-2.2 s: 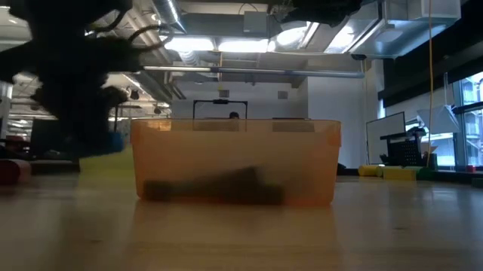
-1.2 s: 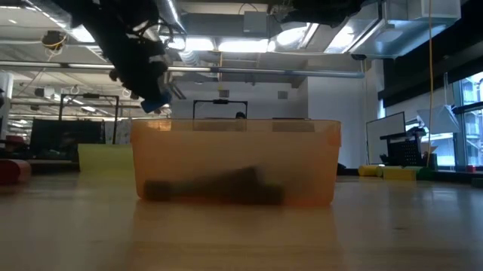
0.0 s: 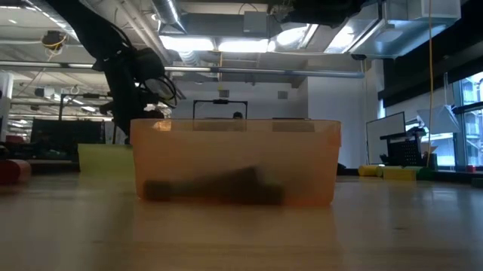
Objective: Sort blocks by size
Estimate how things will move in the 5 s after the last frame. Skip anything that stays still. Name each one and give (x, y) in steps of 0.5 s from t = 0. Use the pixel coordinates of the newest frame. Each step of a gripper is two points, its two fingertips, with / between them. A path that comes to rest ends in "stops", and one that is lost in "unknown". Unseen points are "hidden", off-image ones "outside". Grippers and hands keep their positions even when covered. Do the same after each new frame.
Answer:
red cylinder block: (11, 172) (11, 172) (11, 172) (11, 172) (11, 172) (11, 172) (9, 172) (7, 172) (7, 173) (42, 152) (103, 110)
robot's left gripper: (136, 140)/(142, 142) (135, 139)/(143, 142) (142, 126)/(149, 129) (122, 131)/(120, 133) (89, 131)/(72, 132) (58, 132)/(27, 131) (38, 138)/outside (23, 169)/outside (9, 177)/outside (34, 163)/(12, 165) (115, 109)/(105, 113)

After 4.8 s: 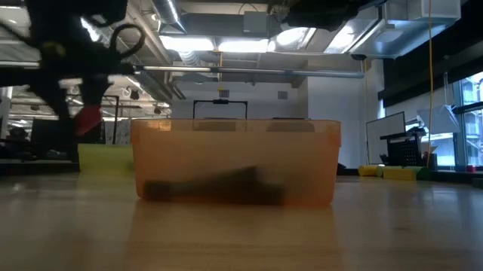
red cylinder block: (86, 120) (128, 95) hidden hidden hidden hidden hidden hidden hidden hidden hidden
robot's left gripper: (90, 127)/(76, 131) (141, 90)/(137, 94) (140, 95)/(145, 97) (135, 122)/(140, 124) (129, 146)/(135, 148) (125, 153)/(131, 156) (128, 155)/(133, 158) (125, 154)/(135, 158) (138, 122)/(146, 124) (151, 108)/(150, 107) (135, 96)/(121, 91)

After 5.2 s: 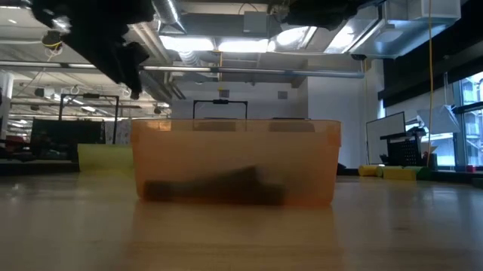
green cylinder block: hidden hidden hidden (7, 178) (30, 162) (104, 109) (138, 92) (155, 87) (150, 90) hidden hidden
robot's left gripper: (137, 90)/(122, 82) (78, 85)/(34, 73) outside outside (21, 177)/outside (106, 117)/(94, 117) (144, 90)/(143, 91) (149, 95)/(152, 96) (138, 109)/(144, 111) (130, 139)/(136, 141) (129, 156)/(135, 158)

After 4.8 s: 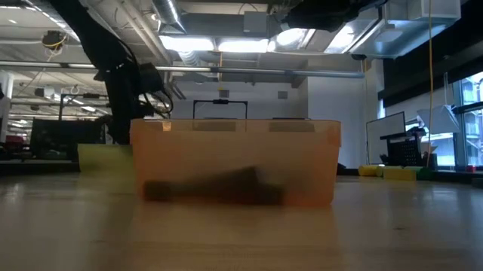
robot's left gripper: (131, 152)/(137, 153) (130, 156)/(136, 158) (131, 155)/(140, 157) (130, 150)/(139, 153) (148, 106)/(156, 106) (195, 48)/(197, 43) (195, 44)/(194, 38) stops
robot's right gripper: (291, 16)/(289, 26) (291, 16)/(289, 26) (291, 16)/(289, 26) (291, 16)/(289, 26) (290, 15)/(289, 25) (293, 27)/(301, 33) (324, 68)/(336, 69) (342, 116)/(355, 113) (357, 152)/(371, 147) (352, 164)/(367, 159) (354, 168)/(369, 163)

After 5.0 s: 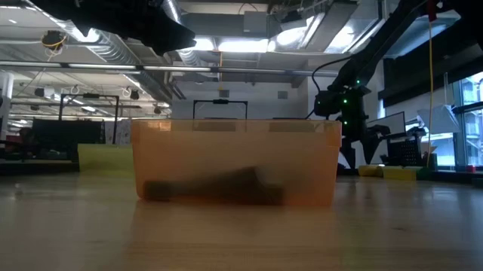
yellow cylinder block: (369, 171) (369, 171) hidden hidden hidden hidden hidden hidden hidden (251, 99) (240, 88)
robot's left gripper: (195, 43)/(194, 37) (195, 43)/(194, 38) (195, 43)/(194, 37) (195, 43)/(194, 37) (195, 44)/(193, 38) (195, 44)/(194, 38) (195, 44)/(194, 38) (195, 44)/(194, 38) (194, 40)/(192, 33) (175, 23)/(173, 16) (159, 12)/(157, 4)
robot's right gripper: (354, 168)/(369, 163) (350, 170)/(364, 166) (332, 168)/(344, 166) (315, 156)/(328, 154) (320, 162)/(325, 156) (325, 170)/(330, 164) (326, 178)/(332, 174) (326, 175)/(330, 173) (305, 146)/(309, 144) (265, 116)/(270, 116) (230, 82)/(236, 85)

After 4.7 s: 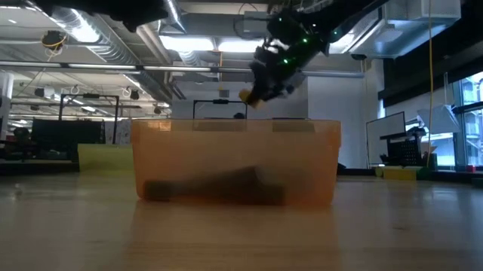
yellow cylinder block: (251, 99) (232, 81) (211, 81) (189, 86) (168, 92) (153, 103) (150, 110) hidden hidden hidden hidden
robot's left gripper: (167, 14)/(164, 7) (158, 15)/(157, 8) stops
robot's right gripper: (248, 101)/(253, 103) (226, 78)/(232, 82) (206, 82)/(212, 87) (186, 87)/(193, 92) (162, 91)/(169, 97) (146, 98)/(154, 103) (144, 114)/(153, 118) (146, 112)/(154, 116) (148, 113)/(157, 116) (144, 131)/(153, 135) (146, 132)/(155, 134)

